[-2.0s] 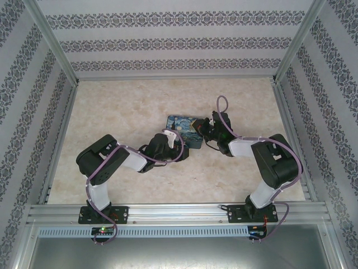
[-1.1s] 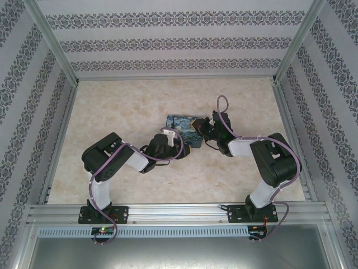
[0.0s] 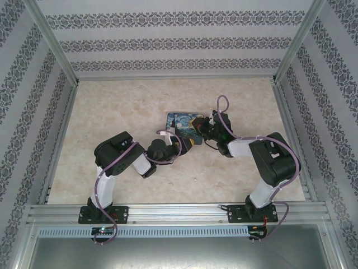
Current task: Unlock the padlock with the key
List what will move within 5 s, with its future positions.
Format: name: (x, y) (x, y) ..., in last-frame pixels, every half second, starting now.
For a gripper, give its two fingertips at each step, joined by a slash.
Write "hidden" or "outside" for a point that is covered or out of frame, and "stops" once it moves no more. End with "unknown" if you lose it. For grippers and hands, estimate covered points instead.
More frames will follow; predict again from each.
blue Starry Night tin box: (185, 128) (186, 128) (186, 128) (187, 128) (188, 128) (188, 128) (182, 128) (180, 129) (177, 131) stops
small silver key: hidden hidden hidden hidden hidden hidden (200, 132) (199, 147) (198, 157) (193, 153) (187, 148)
robot's left gripper: (188, 143)/(193, 141) (186, 145)/(191, 141) (187, 145)/(191, 142) (187, 144)/(192, 142) (188, 144)/(191, 142) (189, 143)/(190, 143) (181, 142)/(182, 142) (179, 143)/(179, 142) (177, 143)/(177, 142) (175, 139)/(176, 138) (177, 140)/(178, 139)
robot's right gripper: (191, 122)/(191, 122) (192, 123)/(192, 124) (192, 123)/(192, 124) (192, 123)/(192, 124) (193, 124)/(193, 125) (194, 124)/(194, 125) (199, 121)/(199, 121) (201, 153)/(201, 153) (200, 157)/(200, 157) (195, 153)/(196, 154) (188, 148)/(188, 148)

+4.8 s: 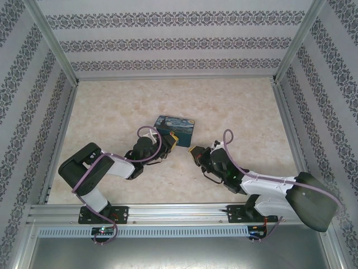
small silver key: (189, 150) (183, 146) (182, 144) (181, 144) (183, 144) (183, 143) (182, 142) (181, 141) (180, 143) (182, 143) (184, 144)
robot's right gripper: (190, 150)/(190, 150) (186, 147)/(186, 147) (185, 145)/(185, 146) (184, 145)/(184, 146) (183, 144)/(183, 144) (187, 145)/(187, 146) (184, 143)/(184, 143) (183, 143)/(183, 143) (183, 144)/(183, 144) (182, 144)/(182, 144) (186, 145)/(187, 146)

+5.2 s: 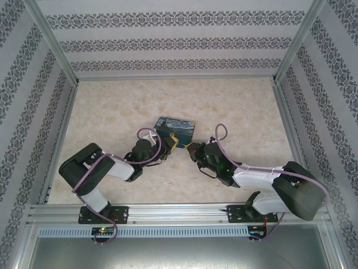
small silver key: (185, 145) (182, 143) (180, 142) (179, 142) (178, 141) (176, 142) (175, 144) (179, 146) (182, 148) stops
robot's right gripper: (187, 146)/(187, 147) (184, 144)/(184, 144) (183, 144)/(183, 144) (182, 142)/(182, 143) (180, 141)/(181, 141) (179, 143)/(179, 143) (176, 146)/(176, 147) (183, 144)/(183, 144) (186, 148)/(186, 148) (188, 151)/(188, 152) (187, 152)/(187, 152)

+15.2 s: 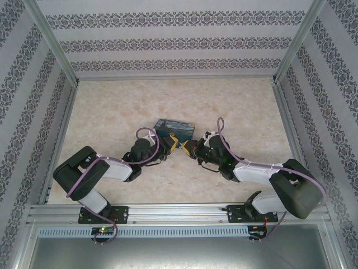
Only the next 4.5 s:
robot's left gripper: (177, 141)/(177, 140) (176, 141)/(176, 140) (176, 141)/(176, 140) (176, 141)/(176, 140) (175, 141)/(176, 140) (176, 141)/(176, 140) (176, 144)/(176, 143) (175, 147)/(175, 146) (177, 149)/(177, 149) (179, 148)/(179, 147)
robot's right gripper: (182, 145)/(182, 146) (183, 144)/(183, 144) (183, 143)/(183, 143) (183, 142)/(183, 143) (182, 142)/(182, 143) (180, 143)/(180, 143) (179, 137)/(180, 146) (184, 146)/(189, 156) (181, 152)/(189, 150) (182, 155)/(189, 151)

